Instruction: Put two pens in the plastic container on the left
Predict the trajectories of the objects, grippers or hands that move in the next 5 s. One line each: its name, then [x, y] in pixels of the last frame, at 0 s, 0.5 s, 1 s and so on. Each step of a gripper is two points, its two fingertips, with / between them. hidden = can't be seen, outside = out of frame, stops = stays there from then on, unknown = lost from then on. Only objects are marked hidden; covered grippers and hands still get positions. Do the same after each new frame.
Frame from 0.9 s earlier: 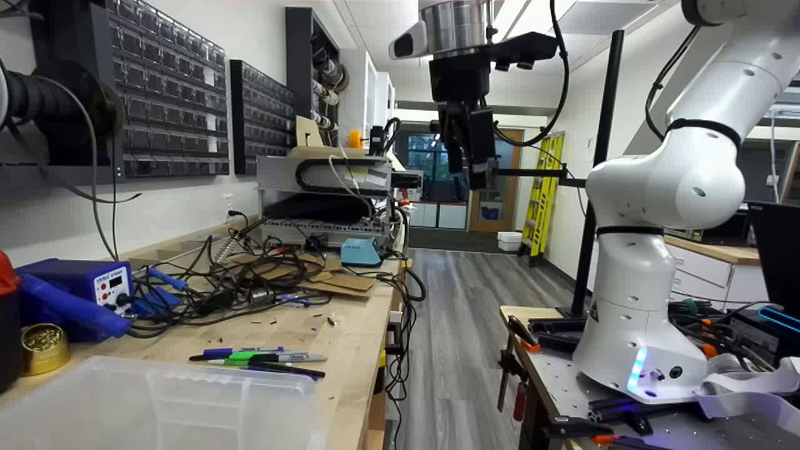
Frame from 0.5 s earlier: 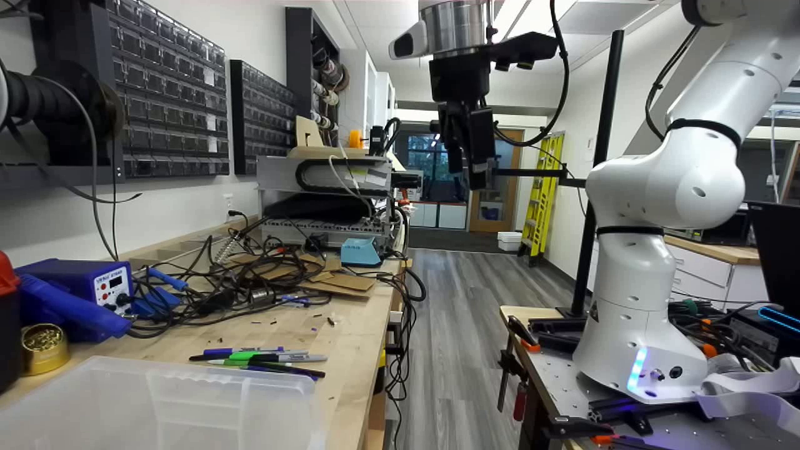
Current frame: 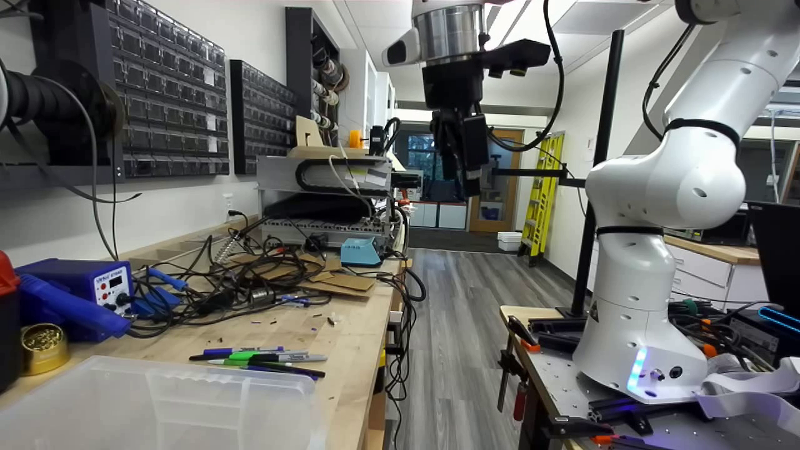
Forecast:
gripper: [449, 179]/[468, 194] [419, 220]/[431, 239] [383, 249]/[373, 272] [374, 252]/[360, 275] [366, 257]/[350, 281] [334, 284]/[305, 309] [306, 313]/[269, 340] [292, 330]/[255, 359] [290, 339]/[254, 371] [291, 344]/[258, 376] [295, 350]/[267, 381]

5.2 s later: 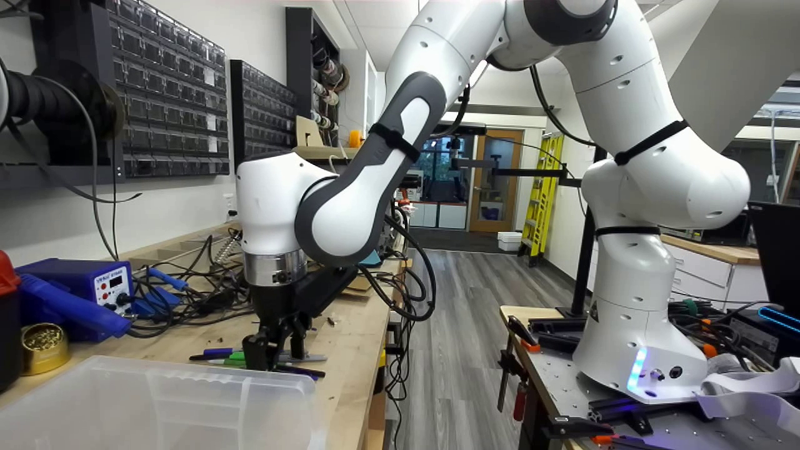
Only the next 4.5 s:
black pen: [282, 368] [280, 367] [255, 361] [233, 326] [212, 291] [189, 270] [164, 276] [165, 326] hidden hidden
purple pen: [278, 371] [277, 371] [268, 368] [253, 335] [238, 302] [223, 283] [210, 291] [209, 340] hidden hidden
gripper: [297, 357]/[272, 384] [295, 369]/[279, 388] [282, 374]/[277, 380] [270, 358]/[264, 363] [252, 312]/[245, 316] [230, 286]/[222, 289] [217, 298]/[208, 302] [219, 348]/[210, 354] [220, 410]/[210, 420] [201, 383]/[156, 416]

